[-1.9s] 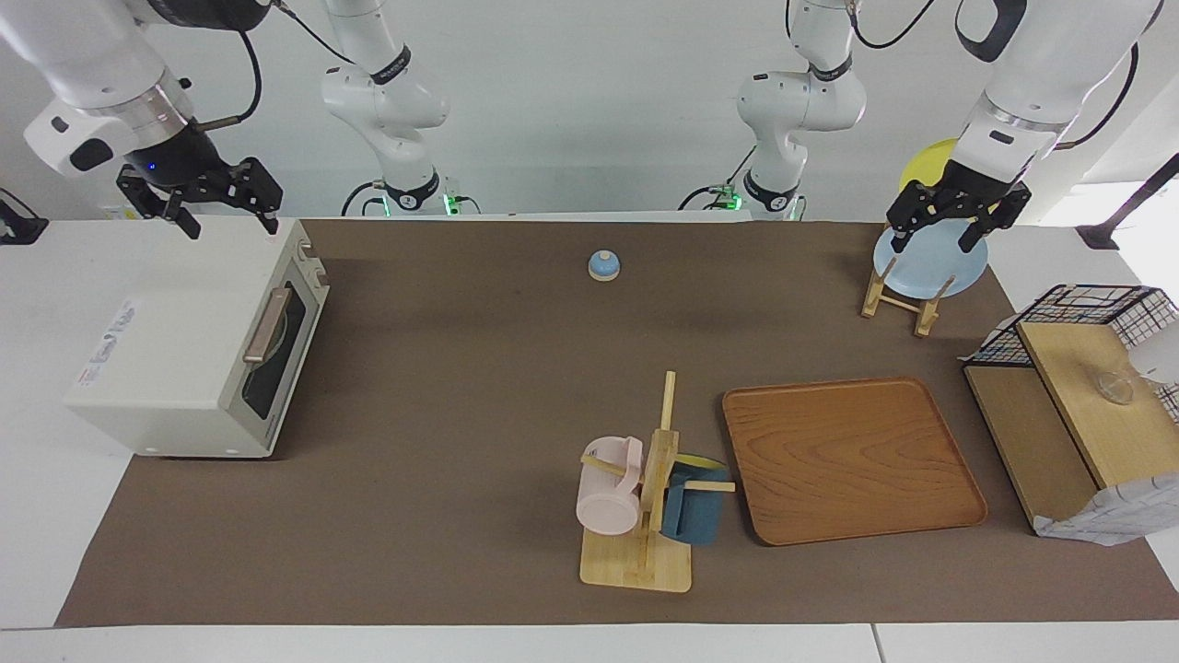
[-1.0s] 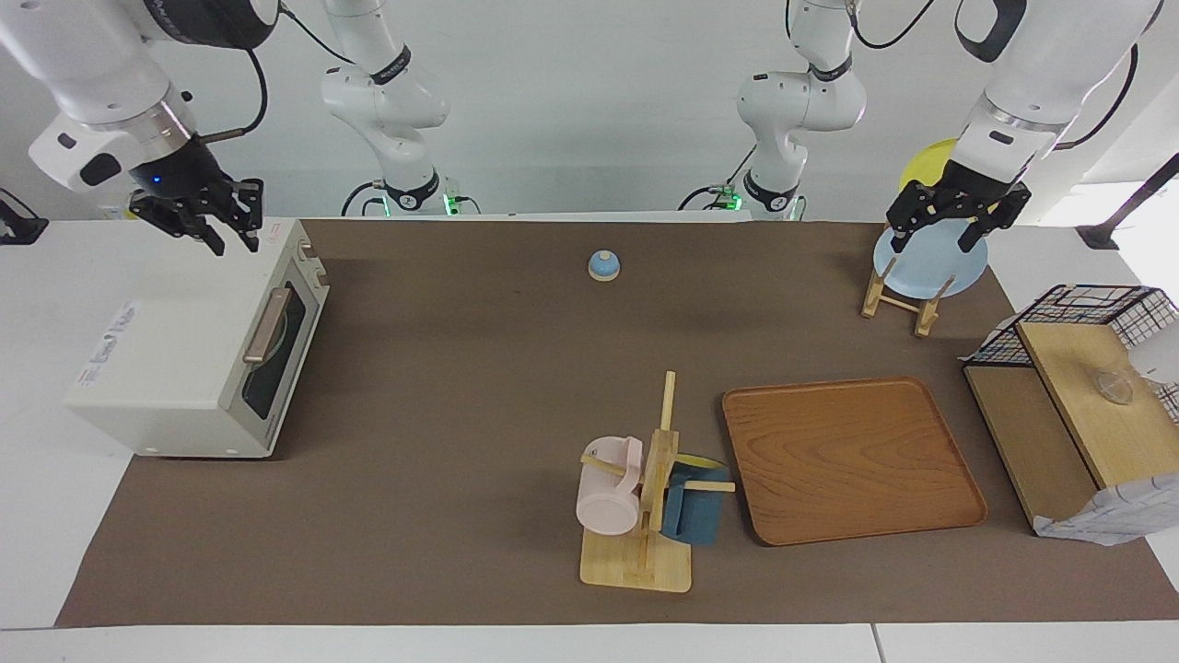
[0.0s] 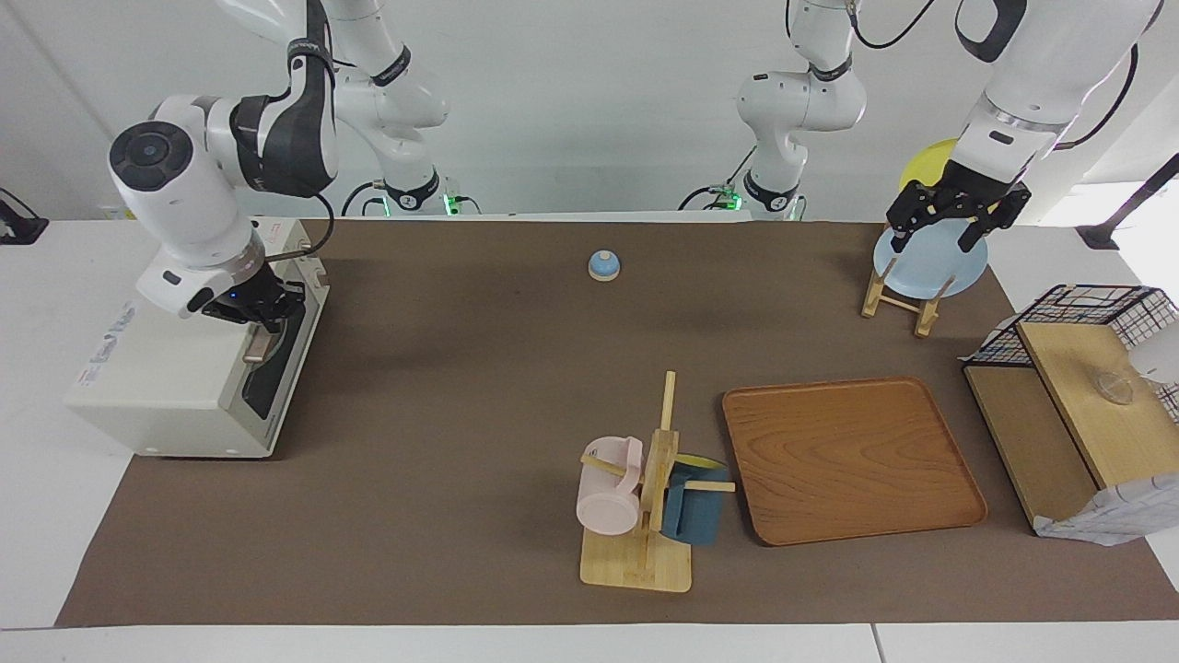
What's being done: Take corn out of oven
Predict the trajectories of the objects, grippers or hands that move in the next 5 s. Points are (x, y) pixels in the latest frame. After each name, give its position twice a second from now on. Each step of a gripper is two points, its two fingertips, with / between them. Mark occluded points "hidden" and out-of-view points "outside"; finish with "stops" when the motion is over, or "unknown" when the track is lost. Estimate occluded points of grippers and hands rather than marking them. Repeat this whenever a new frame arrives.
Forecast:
oven door with glass window: (274, 357) (274, 357) (278, 357) (317, 363) (329, 371) (337, 378) stops
light green plate: hidden hidden hidden (287, 339) (287, 339) (287, 339) (287, 339) (287, 339) (303, 341) (398, 346) (559, 349)
yellow corn cob: hidden hidden hidden (286, 337) (286, 337) (286, 337) (286, 337) (286, 337) (301, 339) (397, 343) (560, 347)
robot's left gripper: (901, 247)/(963, 246) (901, 247)/(963, 246) (901, 247)/(963, 246) (901, 247)/(963, 246) (901, 247)/(963, 246) (901, 247)/(963, 246) (901, 247)/(963, 246) (900, 247)/(963, 246) (905, 244)/(966, 242) (927, 225)/(985, 220) (937, 223)/(994, 217)
robot's right gripper: (273, 327)/(273, 327) (269, 326)/(269, 326) (281, 330)/(282, 330) (363, 366)/(364, 366) (393, 401)/(393, 401) (393, 381)/(416, 379) (324, 353)/(363, 354) (321, 350)/(353, 351) (336, 349)/(338, 349) (446, 324)/(447, 324) (617, 348)/(619, 348)

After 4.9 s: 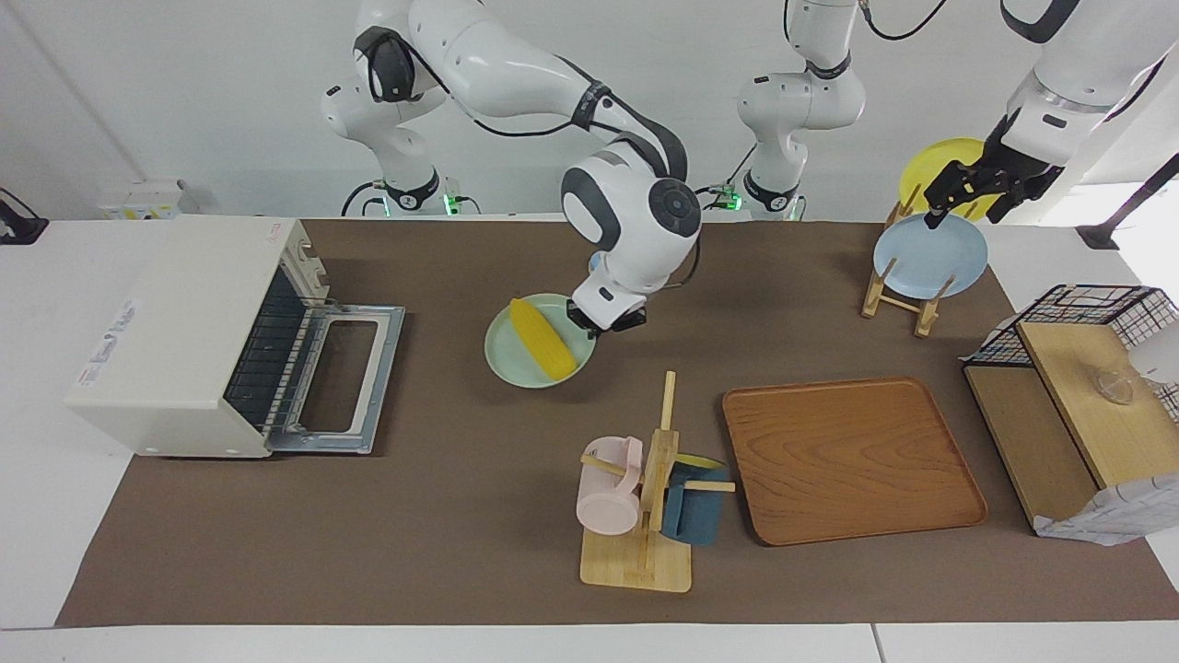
oven door with glass window: (337, 378) (337, 378) (337, 378) (337, 378) (337, 378) (337, 378) (326, 368) (282, 357) stops
light green plate: (540, 341) (598, 367) stops
yellow corn cob: (542, 339) (598, 365) (604, 367) (604, 367) (604, 367) (604, 367) (619, 361) (779, 394) (836, 435) stops
robot's left gripper: (935, 223)/(992, 217) (936, 226)/(992, 218) (912, 247)/(965, 237) (707, 304)/(751, 288) (609, 345)/(652, 327) (588, 386)/(626, 365) (610, 382)/(633, 367) (766, 411)/(795, 402) (829, 455)/(859, 449) (832, 429)/(886, 420) (905, 300)/(964, 292)
robot's right gripper: (591, 336)/(593, 336) (645, 363)/(649, 363) (598, 355)/(644, 363) (463, 388)/(491, 389) (420, 382)/(422, 382) (390, 380)/(392, 380) (376, 365)/(378, 365) (293, 327)/(298, 327) (249, 310)/(286, 308) (196, 224)/(271, 219) (207, 225)/(281, 219)

